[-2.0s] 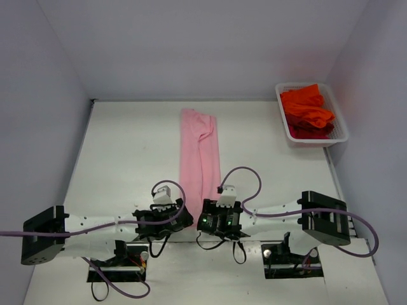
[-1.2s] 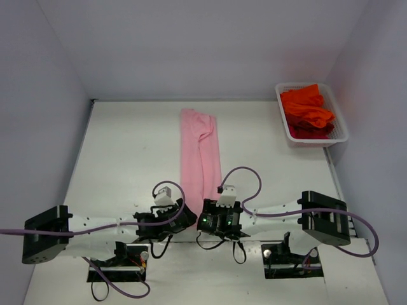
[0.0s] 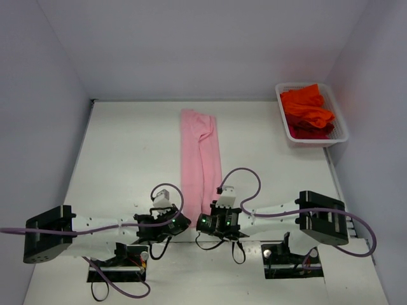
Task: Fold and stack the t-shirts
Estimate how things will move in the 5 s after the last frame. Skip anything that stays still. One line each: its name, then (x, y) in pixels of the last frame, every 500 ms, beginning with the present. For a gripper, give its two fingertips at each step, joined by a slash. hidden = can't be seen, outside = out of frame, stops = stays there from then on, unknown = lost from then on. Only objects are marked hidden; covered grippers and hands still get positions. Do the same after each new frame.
pink t-shirt: (200, 167) (199, 168) (198, 167) (198, 164) (198, 161) (199, 157) (199, 152) (199, 149) (199, 148) stops
robot's left gripper: (189, 220)/(189, 220) (186, 220)/(186, 220) (182, 219)/(182, 219) (179, 210)/(179, 210) (181, 203)/(181, 203) (180, 193)/(180, 193) (183, 183)/(183, 183) (184, 173)/(184, 173) (185, 166)/(185, 166) (186, 157)/(186, 157) (187, 152)/(187, 152)
robot's right gripper: (214, 217)/(215, 218) (213, 217)/(213, 217) (209, 214)/(209, 214) (208, 210)/(208, 210) (208, 203)/(208, 203) (207, 193)/(207, 193) (209, 186)/(209, 186) (210, 178)/(210, 178) (208, 169)/(208, 169) (210, 159)/(210, 159) (211, 156)/(211, 156)

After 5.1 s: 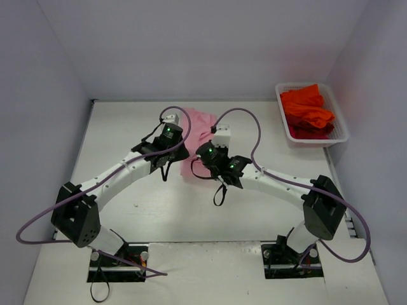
robot's left gripper: (187, 152)/(187, 152) (186, 152)/(186, 152) (186, 150)/(186, 150) (186, 148)/(186, 148) (184, 147)/(184, 147) (184, 146)/(184, 146) (185, 142)/(185, 142) (186, 142)/(186, 142) (184, 142)/(184, 142) (176, 144)/(189, 140) (172, 143)/(188, 137)
robot's right gripper: (212, 155)/(212, 155) (211, 153)/(211, 153) (210, 149)/(210, 149) (212, 147)/(212, 147) (210, 146)/(210, 146) (208, 142)/(208, 142) (210, 141)/(210, 141) (210, 142)/(210, 142) (209, 142)/(209, 142) (205, 142)/(214, 143) (199, 141)/(219, 142)

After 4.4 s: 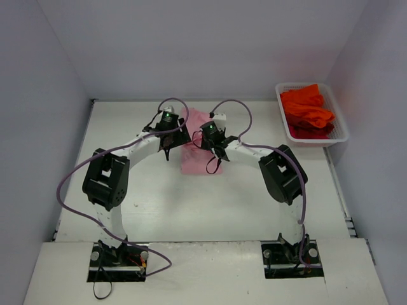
robot's left gripper: (176, 144)/(189, 140) (173, 143)/(188, 138) (171, 141)/(188, 135) (168, 149)/(184, 143) (167, 148)/(184, 142) (166, 148)/(183, 142) (166, 148)/(182, 142) (165, 147)/(182, 141) (164, 147)/(181, 141) (165, 155)/(182, 150) (176, 165)/(193, 160)
robot's right gripper: (206, 142)/(213, 143) (200, 141)/(219, 142) (195, 140)/(215, 141) (193, 151)/(214, 152) (197, 152)/(217, 153) (195, 148)/(215, 149) (200, 143)/(220, 144) (200, 138)/(219, 139) (201, 133)/(220, 134) (207, 137)/(226, 139) (204, 145)/(225, 147)

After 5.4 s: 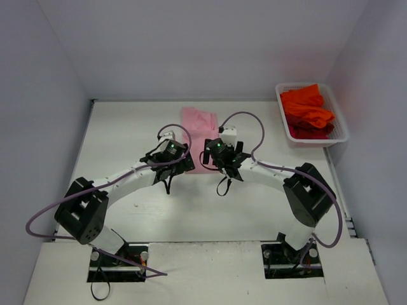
robot's left gripper: (174, 169)/(191, 164) (175, 170)/(192, 164) (177, 169)/(193, 163) (178, 168)/(193, 162) (180, 167)/(195, 161) (181, 166)/(195, 160) (182, 166)/(196, 159) (183, 165)/(196, 158) (183, 166)/(195, 159) (186, 167)/(197, 161) (189, 167)/(195, 163)
robot's right gripper: (209, 156)/(230, 158) (212, 158)/(232, 161) (212, 162)/(232, 165) (211, 162)/(231, 165) (210, 165)/(229, 169) (207, 165)/(226, 168) (206, 164)/(224, 168) (204, 163)/(222, 166) stops

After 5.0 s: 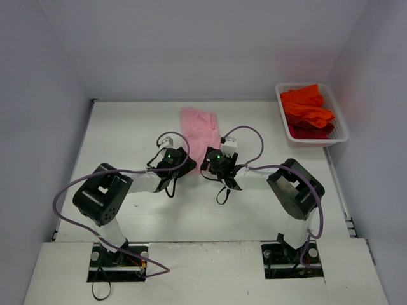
pink t-shirt: (200, 142) (200, 142) (195, 148) (196, 156) (197, 164) (202, 164) (207, 160) (214, 156) (221, 155) stops
robot's left gripper: (189, 167)/(195, 163) (191, 168)/(191, 168) (187, 174)/(187, 174) (183, 187)/(183, 187) (179, 189)/(179, 189) (183, 185)/(183, 185) (188, 179)/(188, 178) (192, 168)/(192, 168) (199, 161)/(199, 161) (204, 155)/(204, 155) (206, 155)/(206, 155)
robot's right gripper: (206, 163)/(220, 166) (211, 166)/(213, 166) (206, 172)/(207, 172) (202, 196)/(202, 196) (203, 193)/(203, 193) (207, 184)/(207, 184) (210, 180)/(210, 180) (214, 173)/(214, 173) (219, 167)/(220, 167) (225, 163)/(225, 164) (228, 165)/(228, 165)

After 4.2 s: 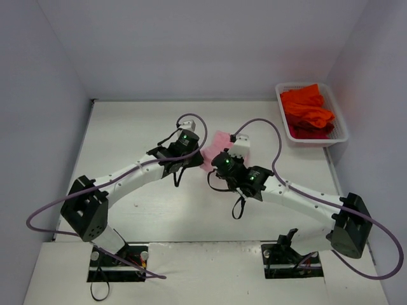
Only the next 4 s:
robot's left gripper: (201, 158)/(201, 158) (205, 155)/(205, 155) (209, 153)/(209, 153) (209, 154)/(209, 154) (208, 156)/(208, 156) (200, 151)/(200, 151) (199, 154)/(199, 154) (197, 154)/(197, 154) (203, 147)/(203, 147)
robot's right gripper: (221, 165)/(221, 165) (226, 163)/(227, 163) (229, 165)/(229, 165) (229, 171)/(229, 171) (225, 178)/(225, 178) (218, 182)/(239, 187) (224, 178)/(246, 183) (227, 172)/(249, 178) (229, 174)/(251, 180)

